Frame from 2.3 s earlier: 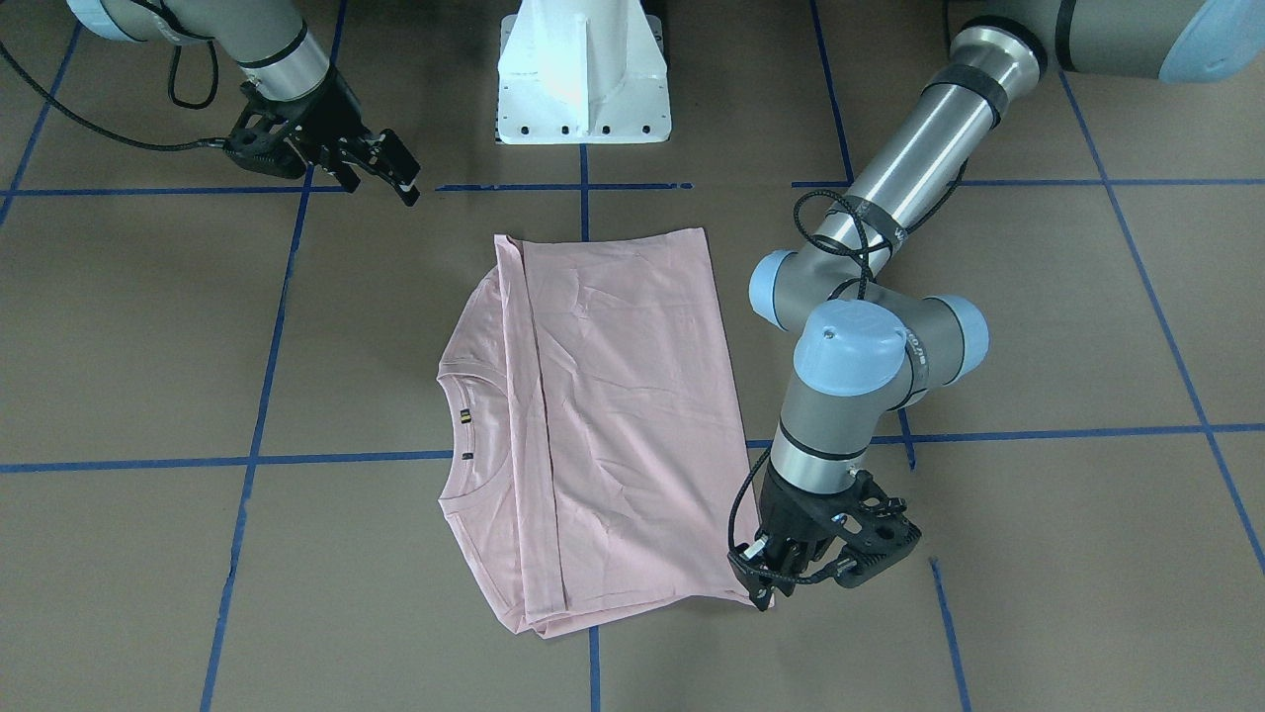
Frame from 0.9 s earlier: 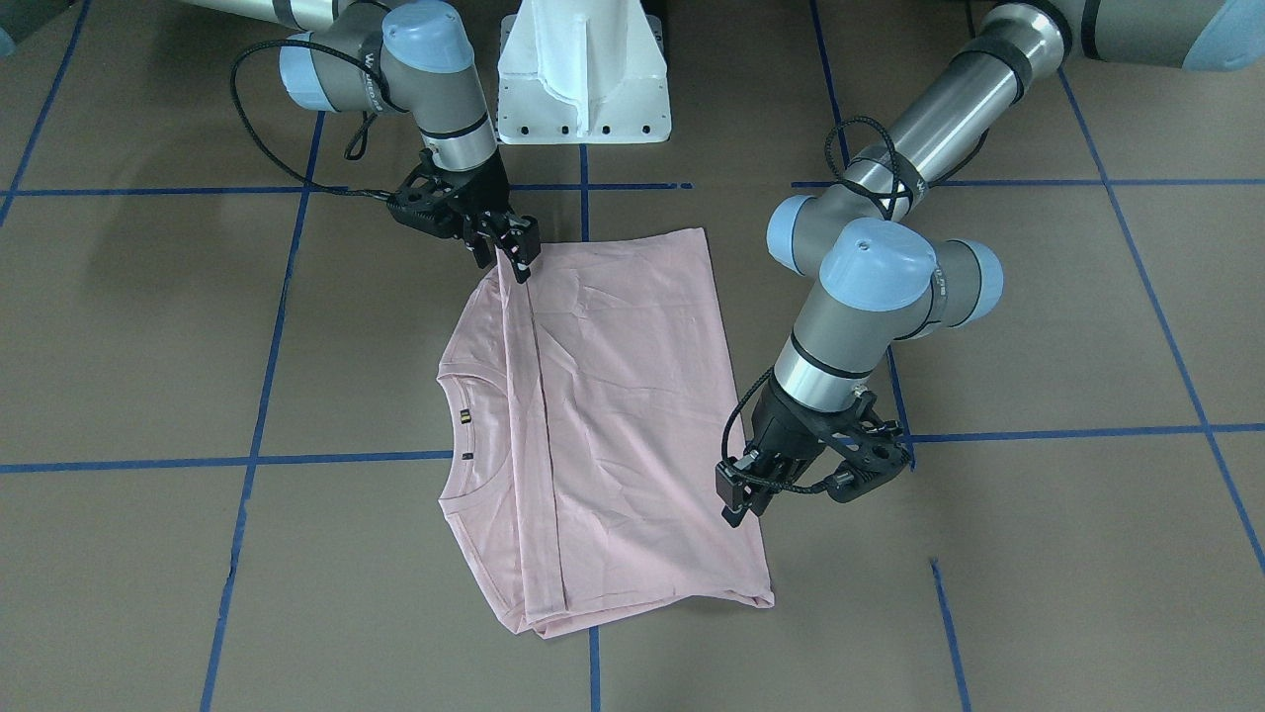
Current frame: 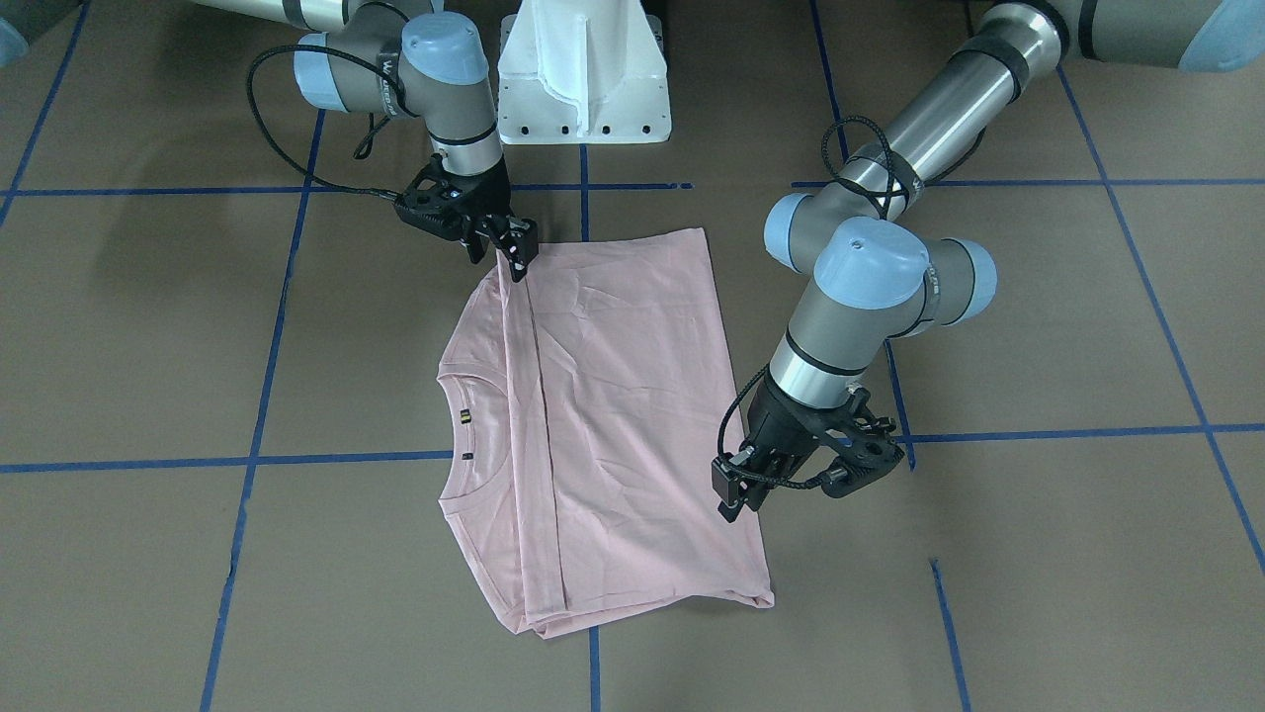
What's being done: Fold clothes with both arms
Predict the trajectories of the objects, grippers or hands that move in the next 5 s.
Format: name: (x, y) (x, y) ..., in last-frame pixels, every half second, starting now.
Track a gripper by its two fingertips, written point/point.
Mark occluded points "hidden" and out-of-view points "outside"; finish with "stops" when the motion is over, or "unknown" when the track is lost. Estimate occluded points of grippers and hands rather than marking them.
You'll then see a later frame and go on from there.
pink T-shirt: (601, 431) (601, 431) (601, 431) (600, 428) (591, 405) (590, 401) (589, 398) stops
robot's left gripper: (748, 509)/(726, 519) (758, 506)/(736, 516) (762, 506)/(740, 516) (736, 481)/(714, 491) (678, 305)/(657, 312) (691, 243)/(669, 252) (707, 231)/(682, 244) (714, 221)/(686, 236) (711, 219)/(687, 232) (708, 219)/(688, 230) (696, 221)/(696, 221)
robot's right gripper: (520, 279)/(480, 263) (516, 286)/(481, 271) (508, 284)/(507, 284) (509, 276)/(507, 276) (506, 244)/(505, 243) stops

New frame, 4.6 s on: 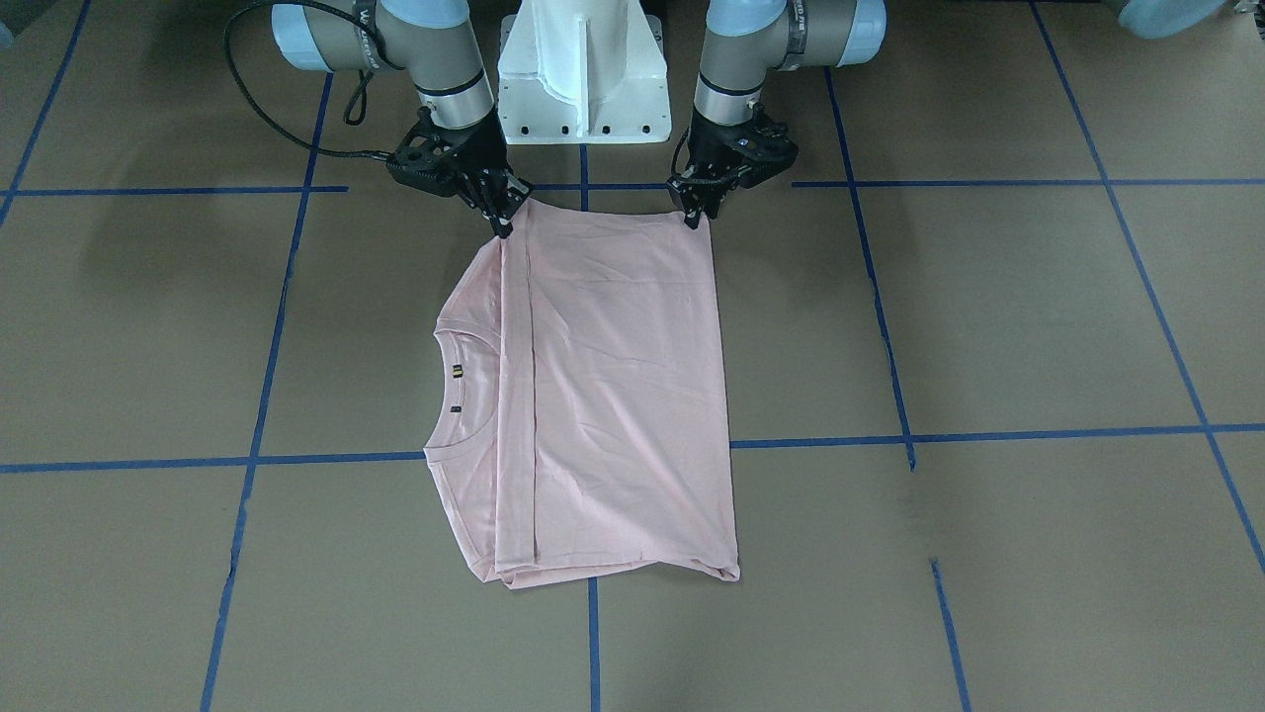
pink T-shirt: (589, 398) (589, 389) (589, 387) (590, 400) (591, 413) (588, 431) (585, 449) stops
robot's left gripper: (707, 220)/(689, 229) (695, 219)/(694, 219) (679, 149)/(679, 149) (682, 215)/(681, 215) (724, 368)/(723, 369) (804, 522)/(780, 531) (879, 485)/(814, 496) (1057, 442)/(981, 434) outside/(1263, 321) outside outside
robot's right gripper: (506, 236)/(505, 236) (507, 236)/(506, 236) (499, 207)/(498, 207) (499, 264)/(498, 264) (521, 405)/(520, 405) (505, 564)/(488, 558) (420, 585)/(358, 566) (157, 577)/(78, 573) outside outside outside

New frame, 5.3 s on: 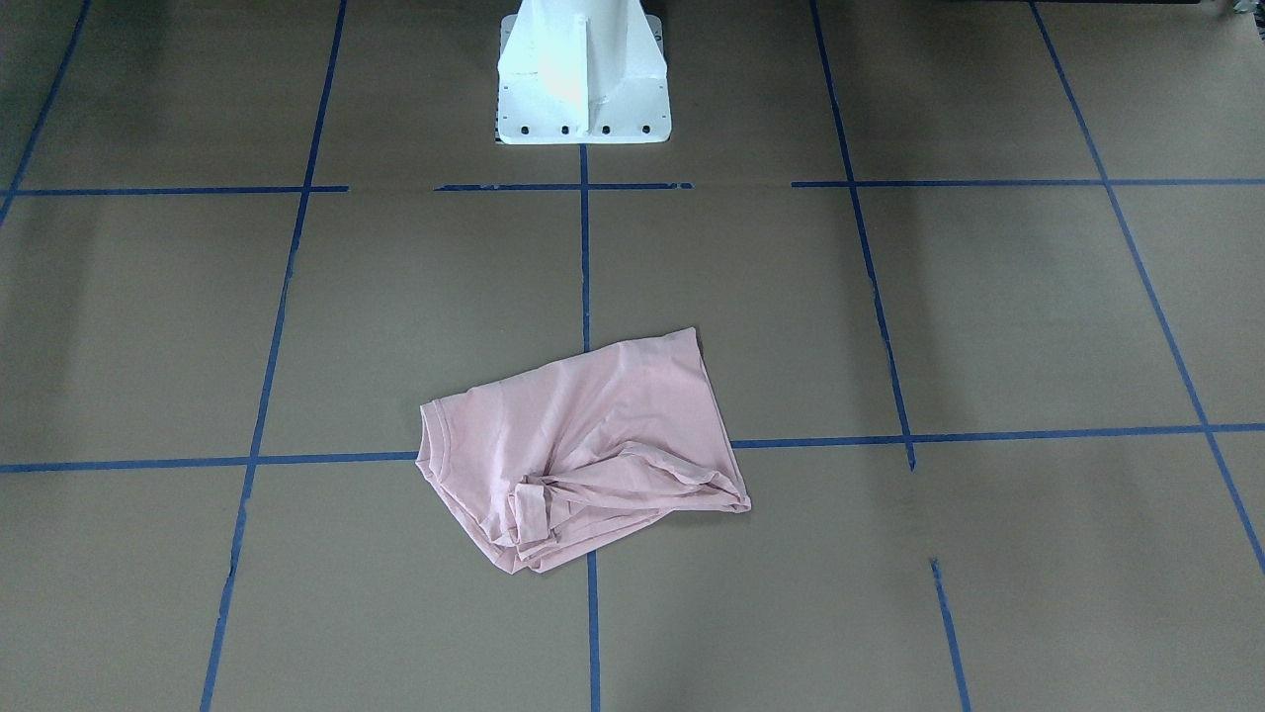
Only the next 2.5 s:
robot's left gripper: outside outside outside/(1251, 210) outside/(1240, 204) outside/(1229, 200) outside/(1243, 192)

